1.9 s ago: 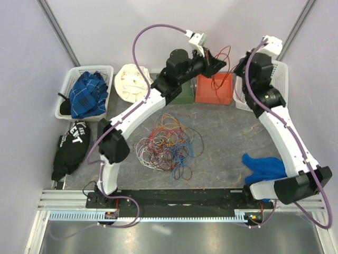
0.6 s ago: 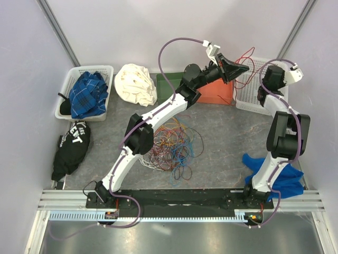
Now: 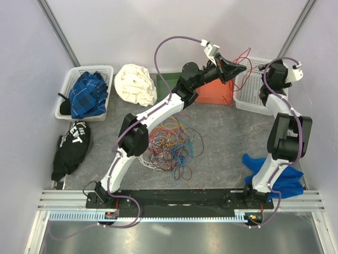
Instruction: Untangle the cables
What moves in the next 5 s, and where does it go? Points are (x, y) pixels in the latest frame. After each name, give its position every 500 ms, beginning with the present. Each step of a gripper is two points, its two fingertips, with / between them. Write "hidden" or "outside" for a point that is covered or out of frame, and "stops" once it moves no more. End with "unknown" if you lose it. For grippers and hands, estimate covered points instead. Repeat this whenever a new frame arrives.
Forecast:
red cable: (242, 72) (226, 72) (220, 71) (223, 72) (224, 75) (218, 82) (237, 80) (258, 78) (264, 84) (261, 92) (259, 92)
robot's left gripper: (246, 68)/(246, 68) (230, 53)/(230, 53) (229, 54)/(229, 54) (230, 55)/(230, 55) (230, 59)/(230, 59) (215, 65)/(222, 66) (201, 67)/(211, 67) (183, 95)/(194, 92) (164, 101)/(178, 97) (146, 112)/(163, 109) (146, 121)/(162, 118)
robot's right gripper: (266, 67)/(273, 81) (260, 66)/(268, 81) (216, 80)/(230, 86) (210, 82)/(226, 85) (216, 77)/(217, 77) (224, 73)/(224, 73) (267, 47)/(267, 47) (279, 50)/(279, 50) (257, 68)/(266, 77) (224, 59)/(238, 69) (177, 127)/(195, 124)

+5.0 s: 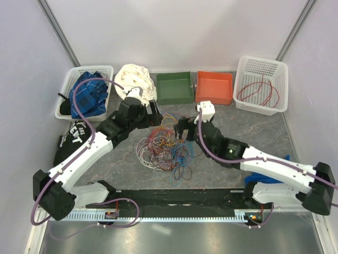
yellow cable: (171, 129) (171, 129) (170, 128) (170, 128) (176, 126) (182, 124) (185, 124) (189, 125) (173, 111) (166, 96) (174, 89)
red cable: (163, 145) (163, 145) (163, 145) (163, 145) (163, 144) (164, 144) (164, 144) (166, 142) (166, 137) stops
thin pink cable: (167, 137) (167, 137) (167, 137) (167, 137) (167, 137) (167, 137) (167, 137) (169, 136) (167, 133) (165, 130) (165, 130)
robot's left gripper: (145, 120)/(162, 117) (157, 129)/(172, 127) (145, 131)/(161, 126) (140, 138)/(154, 133) (144, 128)/(158, 124) (162, 119)/(174, 123) (169, 119)/(181, 126) (178, 118)/(178, 118) (165, 88)/(165, 88) (159, 49)/(159, 49) (170, 49)/(170, 49)
robot's right gripper: (176, 124)/(194, 121) (195, 141)/(212, 139) (171, 143)/(187, 138) (176, 135)/(176, 135) (193, 114)/(193, 114) (198, 116)/(198, 116) (200, 114)/(200, 114) (205, 115)/(205, 115) (208, 126)/(222, 119) (191, 126)/(207, 118) (171, 112)/(185, 103)

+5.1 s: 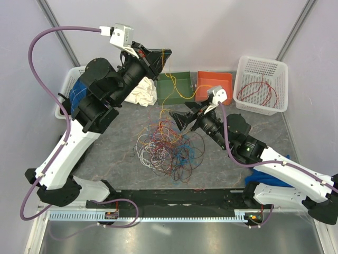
yellow cable: (176, 88) (179, 85) (181, 73) (183, 74) (184, 80) (181, 82) (178, 83) (176, 85) stops
robot's left gripper: (171, 50)/(171, 50) (173, 48)/(173, 48) (168, 55)/(168, 55) (168, 66)/(168, 66) (176, 69)/(176, 69) (166, 60)/(166, 60) (165, 72)/(165, 72) (157, 73)/(171, 68) (160, 96)/(177, 91) (156, 127)/(173, 122) (136, 148)/(149, 137)
robot's right gripper: (170, 111)/(185, 102) (158, 114)/(168, 108) (166, 90)/(166, 90) (198, 65)/(198, 65) (193, 72)/(193, 72) (185, 68)/(185, 68) (174, 74)/(186, 76) (178, 84)/(191, 87) (179, 103)/(192, 104) (172, 131)/(185, 129) (159, 137)/(171, 132)

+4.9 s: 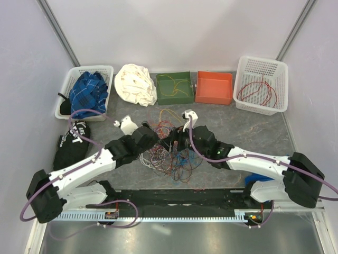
red cable: (165, 136) (165, 136) (166, 134) (175, 125) (208, 97) (204, 95) (204, 95) (201, 97) (206, 102) (179, 103) (177, 107)
robot's left gripper: (142, 145)/(156, 135) (135, 153)/(149, 143) (138, 158)/(152, 148) (140, 156)/(153, 148) (145, 149)/(158, 142) (158, 129)/(170, 127) (166, 130)/(179, 142) (181, 131)/(193, 144) (178, 124)/(178, 124) (159, 79)/(159, 79) (189, 93)/(189, 93)
robot's right gripper: (161, 140)/(173, 135) (174, 128)/(188, 123) (180, 132)/(186, 131) (189, 105)/(189, 105) (231, 65)/(231, 65) (224, 64)/(224, 64) (221, 68)/(221, 68) (218, 74)/(218, 74) (230, 80)/(230, 80) (218, 107)/(218, 107) (211, 112)/(224, 107)

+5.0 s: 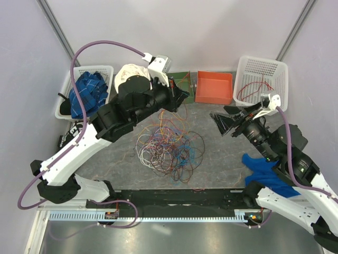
red cable: (177, 107) (180, 107) (182, 106) (212, 74) (244, 58) (269, 58) (264, 75) (256, 90) stops
robot's left gripper: (189, 93)/(189, 93) (191, 93)/(191, 93) (192, 95)/(192, 95) (157, 120)/(176, 123) (144, 144)/(159, 141) (147, 152)/(161, 149) (149, 153)/(164, 150) (151, 154)/(165, 149) stops
robot's right gripper: (211, 112)/(223, 106) (188, 110)/(201, 105) (182, 101)/(182, 101) (218, 66)/(218, 66) (259, 34)/(259, 34) (294, 23)/(294, 23) (280, 44)/(280, 45) (252, 71)/(262, 82) (192, 105)/(204, 108) (193, 136)/(204, 137) (186, 138)/(194, 139)

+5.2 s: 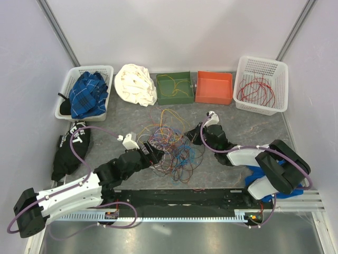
thin pink cable: (166, 128) (178, 118) (197, 96) (195, 101) (199, 97) (188, 77) (188, 85) (188, 97) (191, 99) stops
robot's left gripper: (151, 156)/(163, 152) (149, 147)/(160, 145) (149, 128)/(161, 136) (175, 123)/(188, 136) (189, 126)/(189, 126) (174, 84)/(174, 84) (189, 94)/(189, 94) (193, 92)/(193, 92) (197, 90)/(197, 90) (201, 91)/(201, 91) (200, 91)/(200, 91)
robot's right gripper: (186, 133)/(186, 133) (184, 98)/(184, 98) (196, 75)/(196, 75) (192, 82)/(192, 82) (203, 80)/(203, 80) (207, 108)/(217, 103) (198, 118)/(211, 110) (191, 118)/(205, 111) (188, 119)/(200, 111) (181, 114)/(195, 109) (176, 111)/(181, 109)

